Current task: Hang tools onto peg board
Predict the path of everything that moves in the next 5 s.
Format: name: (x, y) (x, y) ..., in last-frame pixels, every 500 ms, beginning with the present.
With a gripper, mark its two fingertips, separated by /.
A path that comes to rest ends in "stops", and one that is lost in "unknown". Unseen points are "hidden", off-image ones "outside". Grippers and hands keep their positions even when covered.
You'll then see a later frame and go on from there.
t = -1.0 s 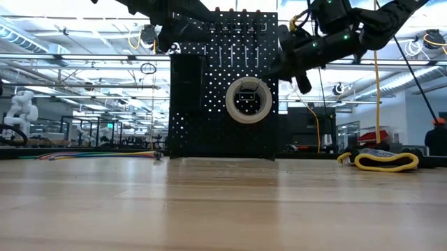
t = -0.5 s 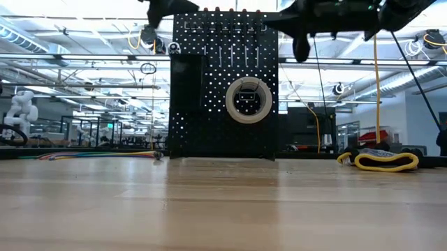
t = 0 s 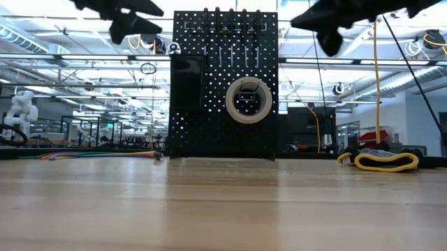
robot's left gripper: (163, 30)/(165, 14) (134, 45)/(134, 29) (126, 62)/(126, 46) (119, 70)/(119, 55) (118, 77)/(116, 64) stops
robot's right gripper: (287, 23)/(287, 23) (320, 28)/(320, 28) (337, 55)/(337, 55) (347, 70)/(347, 70) (346, 77)/(346, 78) stops

